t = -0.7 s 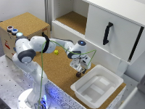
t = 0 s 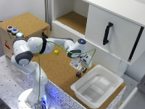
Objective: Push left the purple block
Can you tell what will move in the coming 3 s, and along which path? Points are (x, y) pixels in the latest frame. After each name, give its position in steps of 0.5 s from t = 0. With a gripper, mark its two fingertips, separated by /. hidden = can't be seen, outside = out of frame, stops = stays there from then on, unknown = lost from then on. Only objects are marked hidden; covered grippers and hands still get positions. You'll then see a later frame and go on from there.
dark purple block: (78, 74) (78, 74) (78, 74) (78, 74) (78, 74) (76, 73) (74, 72)
gripper: (85, 67)/(79, 63) (82, 68)/(80, 66) (81, 70)/(81, 70) (83, 73)/(83, 73) (82, 74)/(82, 74) (81, 72)/(80, 72) (77, 71)/(77, 71)

